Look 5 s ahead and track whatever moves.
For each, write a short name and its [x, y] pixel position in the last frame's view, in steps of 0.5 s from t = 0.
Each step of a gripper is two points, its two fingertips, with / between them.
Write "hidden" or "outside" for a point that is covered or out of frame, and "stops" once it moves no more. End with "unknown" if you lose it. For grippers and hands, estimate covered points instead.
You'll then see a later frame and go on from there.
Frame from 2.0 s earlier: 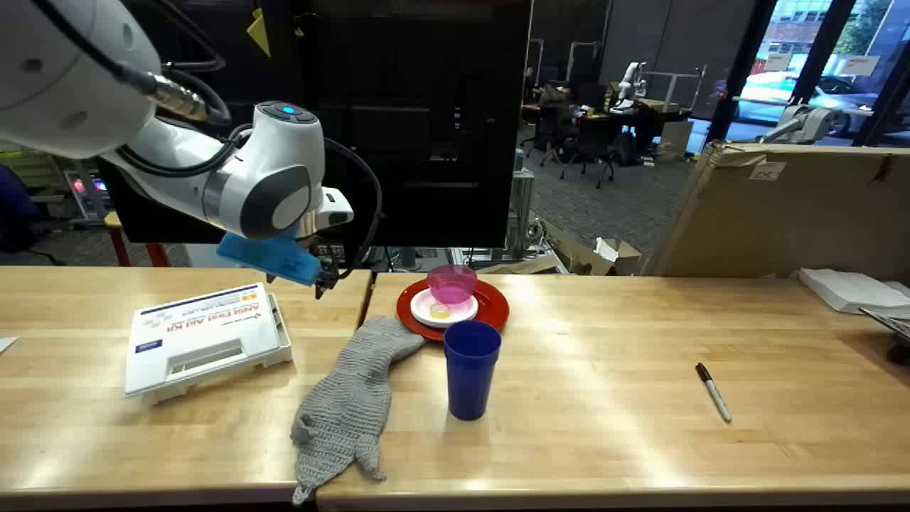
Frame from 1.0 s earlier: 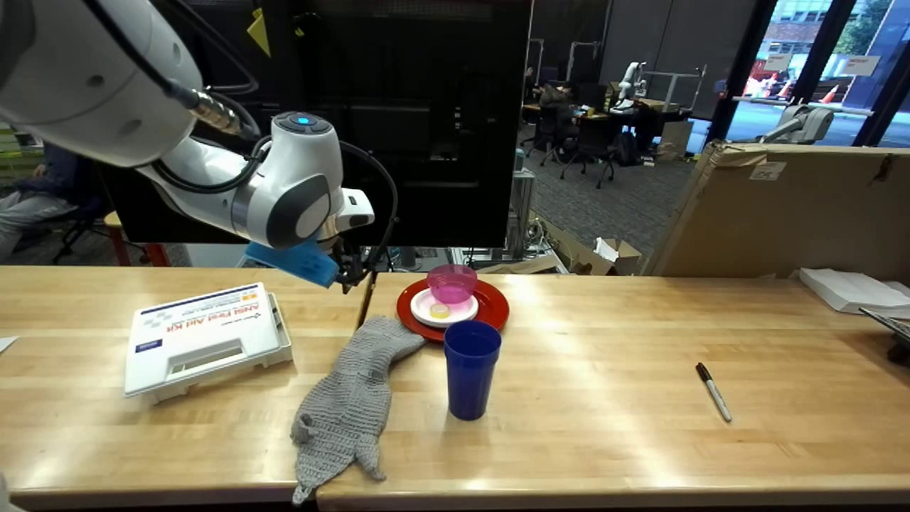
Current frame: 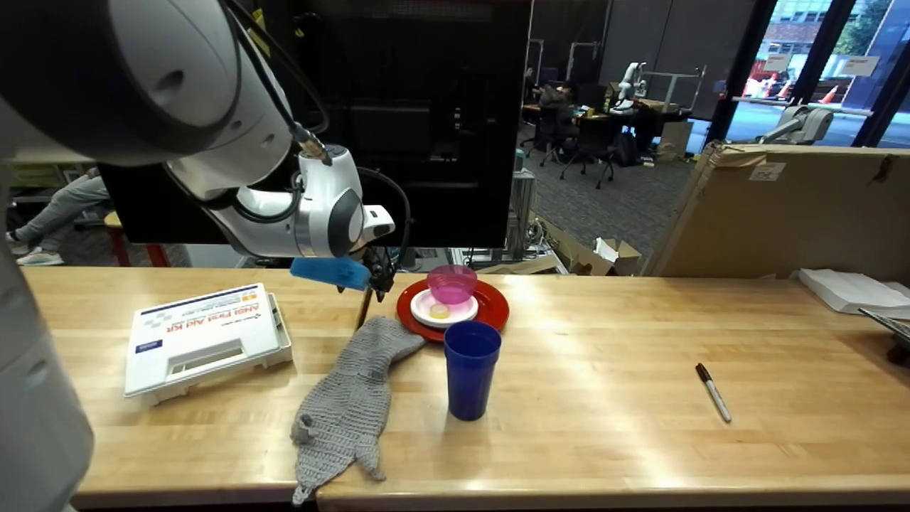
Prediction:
pink translucent bowl: [452, 284] [452, 284] [452, 284] [452, 284] [452, 284] [452, 284] [452, 284] [453, 284] [451, 286] [442, 288] [425, 288]
gripper: [379, 299]/[343, 291] [384, 294]/[345, 298] [414, 279]/[377, 289] [417, 284]/[381, 295] [418, 272]/[384, 284] [432, 270]/[399, 285] [439, 274]/[404, 288] [436, 287]/[409, 296] [428, 294]/[422, 296] [424, 292]/[423, 293] [405, 295]/[403, 296]

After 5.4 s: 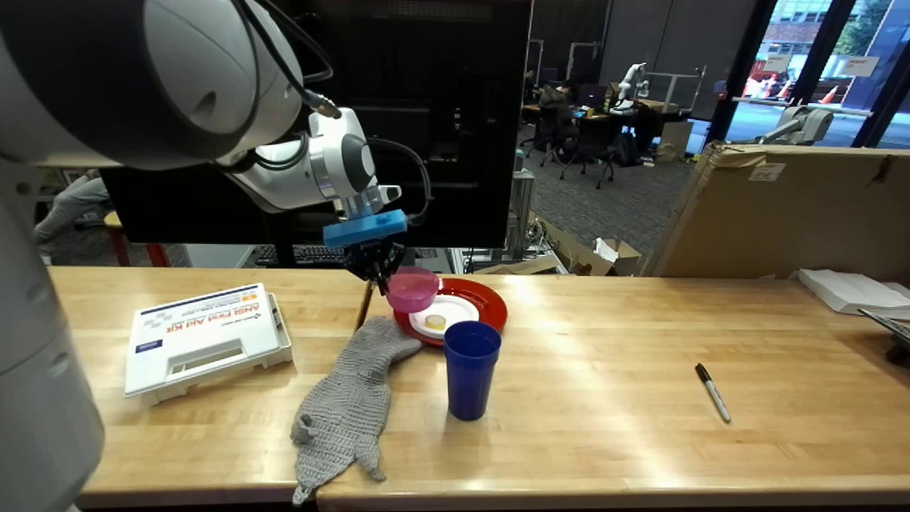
pink translucent bowl: [412, 289] [382, 301] [347, 330] [327, 351] [325, 365] [335, 368] [338, 371] stops
gripper: [387, 293]/[385, 294] [354, 300]/[353, 300] [320, 326]/[318, 326] [296, 346]/[294, 346] [295, 357]/[293, 357] [309, 358]/[307, 358] [315, 366]/[313, 366] [319, 370]/[311, 368] [316, 373]/[285, 362] [311, 375]/[265, 363] [325, 374]/[277, 370]

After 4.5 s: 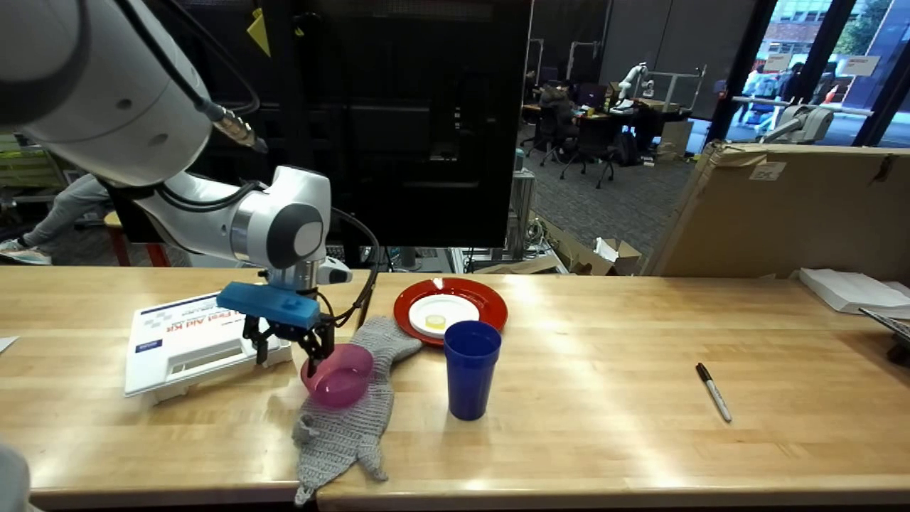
gripper: [310, 375]/[264, 363] [327, 373]/[279, 370] [351, 324]/[305, 325] [398, 271]/[358, 271] [443, 275]/[409, 271] [434, 291]/[401, 290] [391, 306]/[348, 307] [386, 326]/[341, 326] [377, 346]/[334, 340] [381, 378]/[346, 360] [398, 369]/[368, 350]

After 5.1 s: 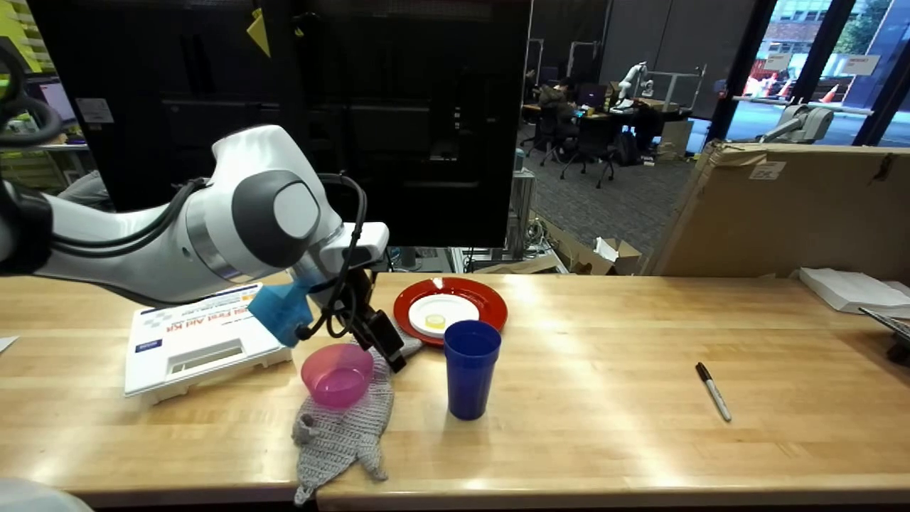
gripper: [400, 368]/[371, 348] [419, 366]/[392, 348] [420, 374]/[396, 354] [425, 377]/[406, 354] [427, 370]/[408, 346] [427, 375]/[409, 351] [426, 375]/[409, 351] [420, 384]/[406, 359] [424, 389]/[413, 362] [430, 400]/[421, 371] [437, 401]/[428, 369]

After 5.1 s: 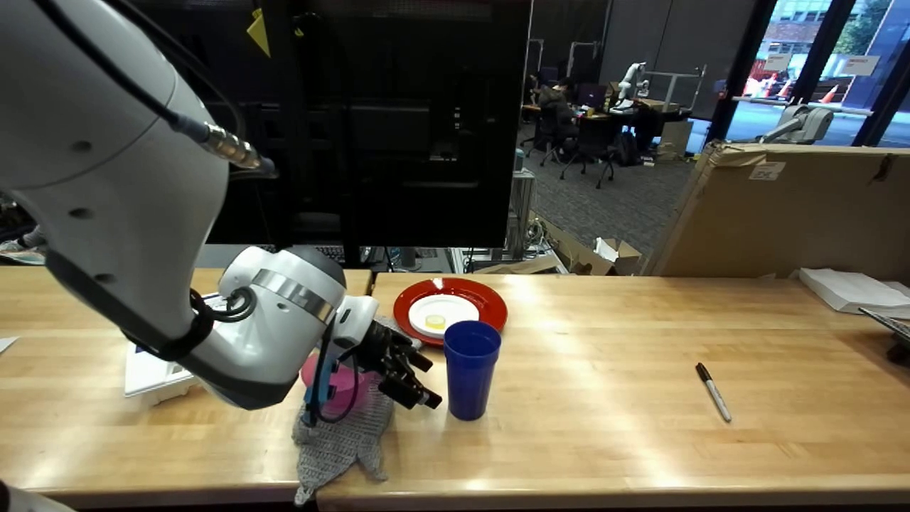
gripper: [439, 400]/[430, 367] [448, 404]/[437, 372] [449, 416]/[435, 387] [446, 409]/[431, 382] [441, 395]/[424, 374] [435, 375]/[417, 357] [435, 361]/[417, 344] [440, 347]/[421, 330] [448, 360]/[429, 344] [451, 364]/[433, 347] [449, 380]/[433, 359]

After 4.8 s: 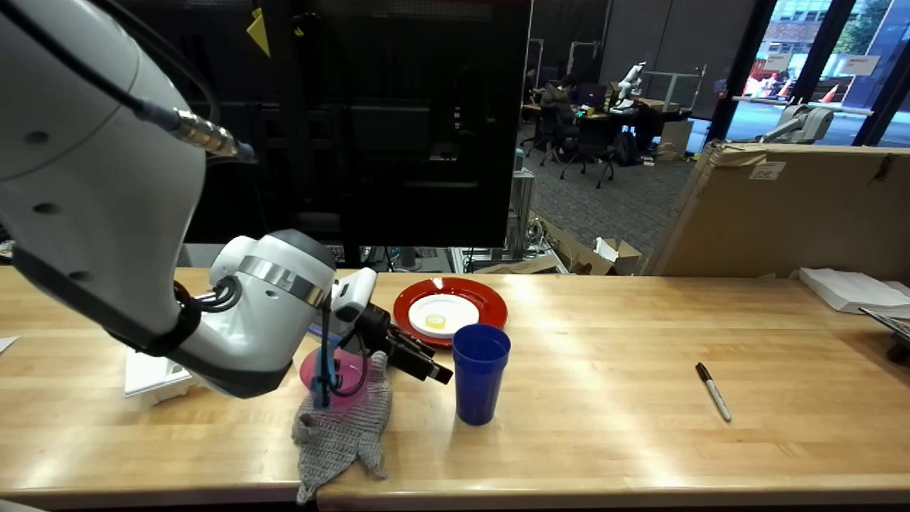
gripper: [450, 375]/[433, 356] [449, 383]/[434, 361] [465, 410]/[454, 383] [471, 439]/[460, 408] [474, 436]/[459, 407] [469, 423]/[452, 398] [457, 401]/[440, 379] [458, 386]/[440, 367] [470, 393]/[450, 375] [486, 415]/[465, 393] [480, 430]/[458, 405]

